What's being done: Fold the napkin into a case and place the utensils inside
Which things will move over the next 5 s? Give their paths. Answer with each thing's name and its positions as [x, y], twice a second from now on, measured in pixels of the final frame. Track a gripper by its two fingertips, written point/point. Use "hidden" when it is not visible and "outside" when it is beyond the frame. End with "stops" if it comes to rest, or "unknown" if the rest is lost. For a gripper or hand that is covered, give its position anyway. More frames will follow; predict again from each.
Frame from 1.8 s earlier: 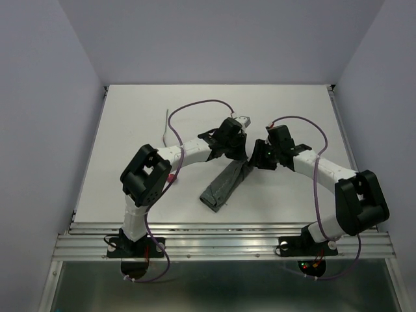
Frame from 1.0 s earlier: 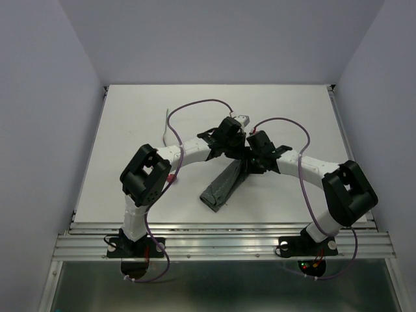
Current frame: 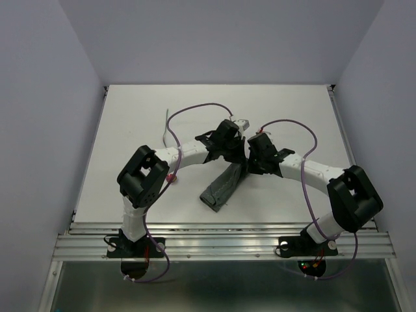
robot's left gripper: [246, 162]/[246, 162] [246, 166]/[246, 166] [244, 171]/[244, 171] [247, 171]/[247, 171] [246, 171]/[246, 171] [242, 168]/[242, 168] [245, 171]/[245, 171] [247, 171]/[248, 171] [242, 169]/[247, 170] [244, 166]/[249, 168] [247, 167]/[247, 167]

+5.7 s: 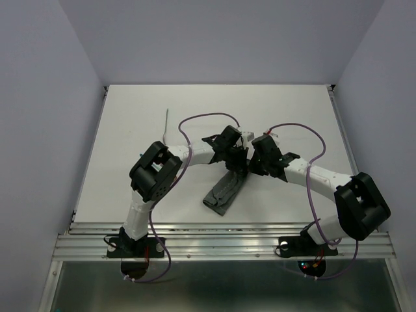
dark gray cloth napkin: [227, 187] [227, 187] [227, 187] [228, 187] [229, 188] [230, 187] [231, 186] [231, 186] [234, 189] stops
robot's left gripper: [248, 174]/[248, 174] [248, 167]/[248, 167] [239, 165]/[239, 165] [244, 172]/[244, 172] [248, 173]/[248, 173] [248, 172]/[248, 172] [240, 164]/[240, 164] [238, 171]/[238, 171] [243, 176]/[243, 176] stops

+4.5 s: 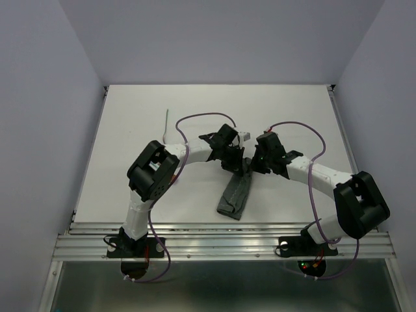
robot's left gripper: [243, 175]/[243, 175] [241, 174]/[241, 174] [240, 170]/[240, 170] [242, 167]/[242, 167] [245, 170]/[245, 170] [249, 171]/[249, 171] [250, 171]/[250, 171] [251, 171]/[251, 171] [251, 171]/[251, 171] [251, 171]/[251, 171] [250, 166]/[250, 166]
robot's right gripper: [249, 167]/[249, 167] [249, 167]/[249, 167] [249, 167]/[249, 167] [249, 167]/[249, 167] [249, 167]/[249, 167] [249, 167]/[249, 167] [249, 169]/[251, 169] [254, 160]/[257, 161] [255, 165]/[255, 165] [252, 166]/[252, 166] [251, 165]/[251, 165]

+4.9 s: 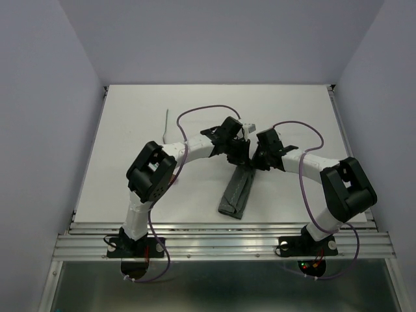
robot's left gripper: [250, 168]/[250, 168] [252, 173]/[252, 173] [253, 178]/[253, 178] [248, 169]/[248, 169] [242, 175]/[242, 175] [242, 175]/[242, 175] [238, 175]/[238, 175] [223, 189]/[223, 189] [229, 198]/[229, 198] [230, 201]/[230, 201] [235, 192]/[235, 192]
robot's right gripper: [251, 165]/[251, 165] [251, 165]/[251, 165] [254, 161]/[257, 162] [253, 174]/[258, 176] [250, 177]/[255, 178] [253, 177]/[253, 177] [249, 170]/[257, 173] [240, 185]/[256, 192] [237, 193]/[248, 199] [243, 199]/[244, 200] [243, 197]/[243, 197]

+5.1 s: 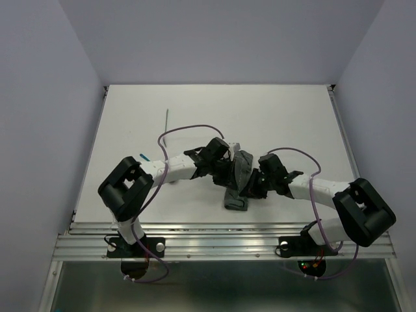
robot's left gripper: [236, 188]/[236, 188] [234, 179]/[234, 179] [235, 179]/[235, 179] [235, 179]/[235, 179] [235, 179]/[235, 179] [235, 179]/[235, 179] [235, 179]/[235, 179] [235, 179]/[235, 179] [234, 175]/[234, 175] [235, 164]/[236, 164] [233, 163]/[233, 163]
robot's right gripper: [241, 194]/[242, 194] [238, 186]/[243, 188] [242, 183]/[244, 184] [233, 195]/[235, 195] [236, 196]/[236, 196] [227, 197]/[228, 197] [231, 190]/[232, 190] [236, 194]/[236, 194] [242, 166]/[256, 170] [241, 183]/[254, 187] [243, 186]/[243, 186]

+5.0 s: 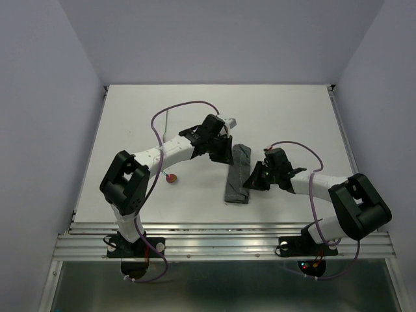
dark gray cloth napkin: [238, 174] [231, 173] [227, 171] [228, 171] [228, 170] [228, 170] [228, 170] [228, 170] [242, 175] [258, 182] [252, 177]
robot's left gripper: [233, 163]/[233, 163] [229, 162]/[231, 162] [229, 155]/[229, 155] [234, 155]/[234, 155] [235, 153]/[235, 153] [236, 154]/[248, 158] [232, 170]/[242, 174] [234, 171]/[236, 172] [246, 174]/[246, 174] [263, 181]/[263, 181] [255, 173]/[255, 173]
robot's right gripper: [243, 186]/[243, 186] [233, 185]/[234, 185] [246, 164]/[253, 169] [250, 158]/[252, 160] [258, 161]/[260, 163] [263, 158]/[276, 167] [265, 159]/[279, 169] [265, 159]/[279, 169] [271, 155]/[285, 165] [282, 149]/[296, 160] [284, 147]/[299, 158]

